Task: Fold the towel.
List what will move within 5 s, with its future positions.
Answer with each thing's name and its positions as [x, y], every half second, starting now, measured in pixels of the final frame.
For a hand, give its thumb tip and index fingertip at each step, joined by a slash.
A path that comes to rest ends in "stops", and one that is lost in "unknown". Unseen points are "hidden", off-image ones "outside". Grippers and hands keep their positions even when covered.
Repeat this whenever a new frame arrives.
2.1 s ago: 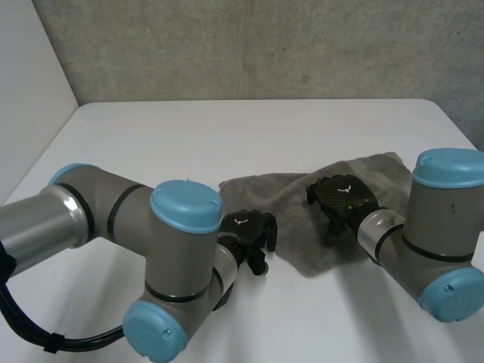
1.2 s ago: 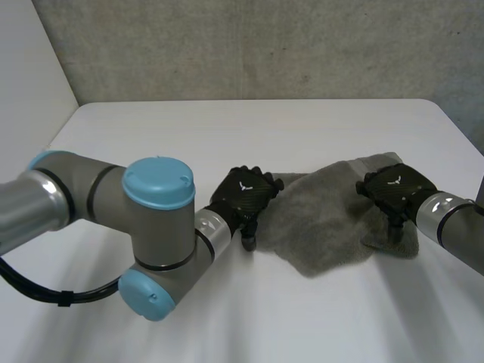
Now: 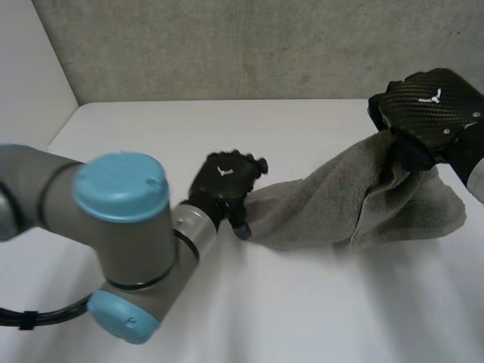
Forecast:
gray towel: [355, 201] [359, 219] [296, 203] [250, 198] [241, 199] [238, 204] [236, 204] [244, 210] [262, 225] [281, 240] [288, 247]
left robot hand: [244, 234]/[264, 171] [262, 241]/[277, 214] [212, 169]/[224, 135] [184, 136]/[193, 109] [201, 178]/[216, 138] [228, 250]/[251, 203] [242, 274]/[264, 235] [235, 258]/[252, 226] [208, 222]/[224, 192] [182, 185]/[196, 158] [176, 218]/[197, 183]
right robot hand: [402, 163]/[383, 133] [398, 189]/[379, 158] [380, 178]/[363, 154] [336, 188]/[319, 167] [323, 196]/[307, 172] [327, 205]/[311, 180] [327, 208]/[311, 184] [331, 204]/[314, 180] [341, 195]/[322, 172] [350, 186]/[330, 164] [354, 189]/[333, 167]

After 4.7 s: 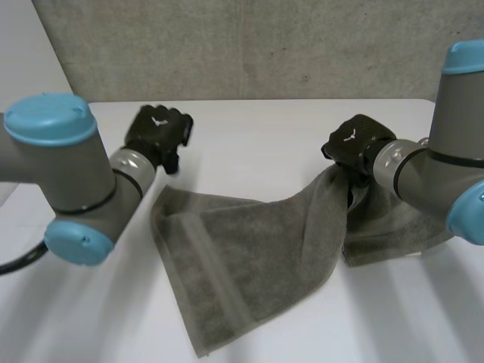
gray towel: [289, 246] [287, 247] [285, 249] [284, 250] [285, 247] [302, 218] [290, 181] [266, 169] [259, 183] [252, 196] [250, 202]
left robot hand: [172, 171]/[185, 144] [179, 250]/[205, 208] [187, 329]/[226, 272] [194, 358]/[235, 298] [200, 343]/[234, 296] [179, 263]/[203, 224] [152, 171]/[167, 139] [138, 135]/[147, 108] [128, 154]/[137, 128] [118, 174]/[128, 148] [116, 183]/[126, 157]
right robot hand: [354, 182]/[333, 160] [354, 194]/[333, 172] [354, 206]/[334, 184] [353, 212]/[333, 189] [352, 213]/[332, 191] [366, 183]/[346, 158] [368, 141]/[348, 115] [363, 137]/[343, 108] [368, 185]/[346, 143] [374, 233]/[349, 179] [370, 256]/[350, 206]

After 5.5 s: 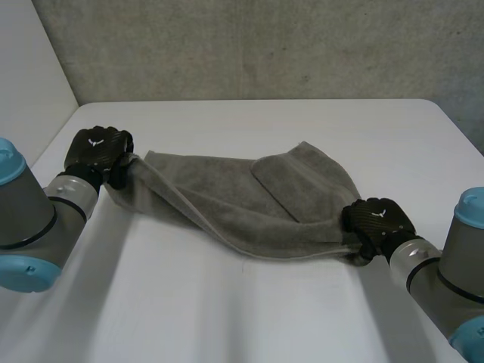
gray towel: [250, 202] [257, 191] [259, 191] [259, 172] [258, 154] [257, 136] [274, 186] [281, 207] [277, 198] [277, 203] [282, 204]
left robot hand: [118, 186]/[129, 160] [111, 178]/[121, 150] [110, 174]/[119, 147] [117, 163]/[126, 138] [124, 152]/[133, 128] [131, 141]/[140, 118] [120, 187]/[134, 161] [122, 201]/[135, 176] [136, 185]/[141, 150] [150, 208]/[160, 147] [162, 224]/[177, 159]
right robot hand: [361, 261]/[349, 229] [407, 217]/[398, 192] [419, 216]/[409, 192] [407, 192]/[394, 168] [394, 168]/[379, 143] [382, 144]/[364, 119] [415, 176]/[392, 150] [421, 185]/[399, 159] [400, 169]/[383, 134] [406, 196]/[386, 149] [432, 220]/[415, 188]

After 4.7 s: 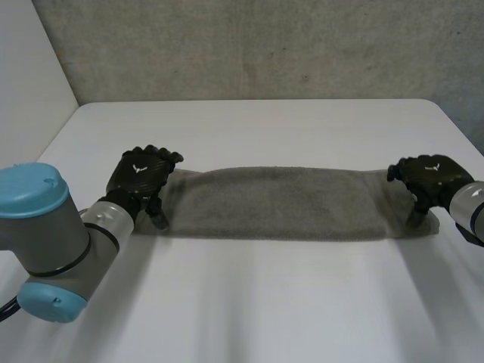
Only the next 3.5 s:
gray towel: [277, 203] [285, 205] [331, 213] [303, 212] [289, 212] [284, 213] [255, 209] [257, 211]
left robot hand: [163, 225]/[179, 160] [161, 222]/[176, 157] [153, 200]/[166, 127] [157, 196]/[167, 124] [165, 198]/[174, 126] [174, 203]/[185, 131] [157, 175]/[155, 98] [221, 213]/[233, 141]
right robot hand: [413, 224]/[391, 178] [445, 218]/[432, 194] [460, 154]/[448, 129] [306, 206]/[279, 172] [285, 224]/[258, 189] [353, 220]/[335, 189] [217, 266]/[187, 244] [290, 225]/[267, 169]

